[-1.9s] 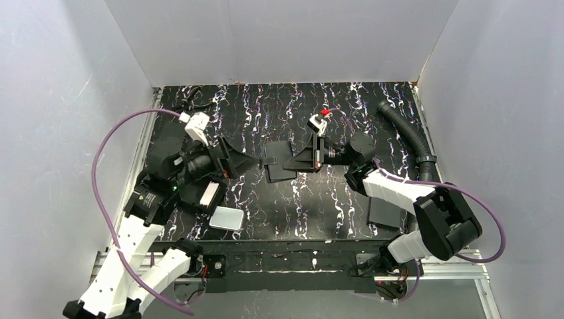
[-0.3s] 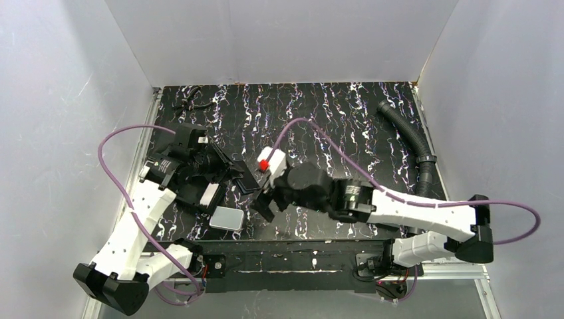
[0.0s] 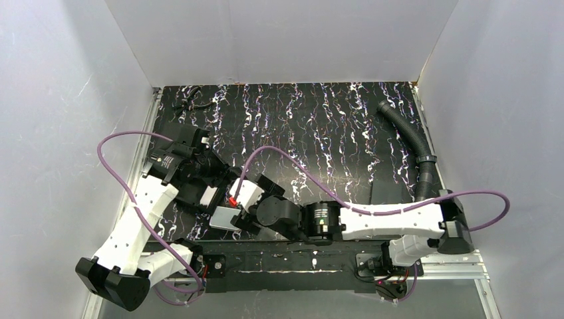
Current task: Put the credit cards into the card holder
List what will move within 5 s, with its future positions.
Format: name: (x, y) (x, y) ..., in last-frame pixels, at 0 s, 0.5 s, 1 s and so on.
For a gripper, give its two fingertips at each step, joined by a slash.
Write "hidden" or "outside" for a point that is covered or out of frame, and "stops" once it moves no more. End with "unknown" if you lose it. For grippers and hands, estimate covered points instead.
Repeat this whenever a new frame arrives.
black card holder: (236, 178) (233, 176) (270, 154) (275, 144) (276, 139) (274, 149) (278, 175) (280, 185) (281, 186) (283, 188) (287, 191)
robot's left gripper: (238, 177)/(239, 176) (233, 183)/(243, 172) (233, 164)/(248, 154) (262, 152)/(266, 144) (274, 151)/(276, 147) (272, 157)/(272, 157) (276, 189)/(277, 189) (278, 193)/(279, 192) stops
robot's right gripper: (241, 213)/(257, 186) (245, 190)/(246, 189) (279, 162)/(281, 162) (280, 153)/(279, 154) (282, 148)/(281, 149) (286, 164)/(296, 168) (296, 185)/(302, 184) (293, 184)/(297, 183) stops

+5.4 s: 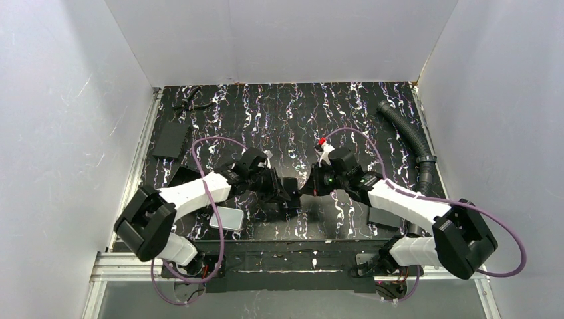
black card holder: (290, 193) (291, 194) (293, 195) (295, 196) (296, 197) (297, 197) (297, 198) (298, 200) stops
robot's left gripper: (288, 199)/(289, 199) (292, 201)/(292, 200) (292, 202)/(293, 201) (291, 202)/(292, 202) (292, 203)/(292, 202) (290, 204)/(291, 204) (289, 205)/(290, 205) (292, 207)/(293, 206) stops
robot's right gripper: (301, 191)/(301, 191) (300, 193)/(300, 193) (299, 193)/(299, 193) (297, 194)/(297, 194) (297, 194)/(297, 194) (294, 195)/(294, 195) (291, 195)/(293, 195) (298, 189)/(301, 189) (302, 198)/(302, 198) (302, 202)/(302, 202) (303, 203)/(303, 203)

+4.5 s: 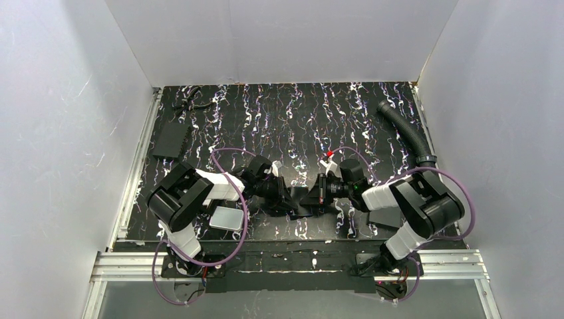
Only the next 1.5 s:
robot's left gripper: (296, 209)/(296, 209) (295, 210)/(296, 209) (295, 211)/(301, 208) (267, 184)/(283, 184)
robot's right gripper: (302, 201)/(302, 201) (302, 204)/(302, 204) (306, 168)/(313, 169) (330, 138)/(352, 133)

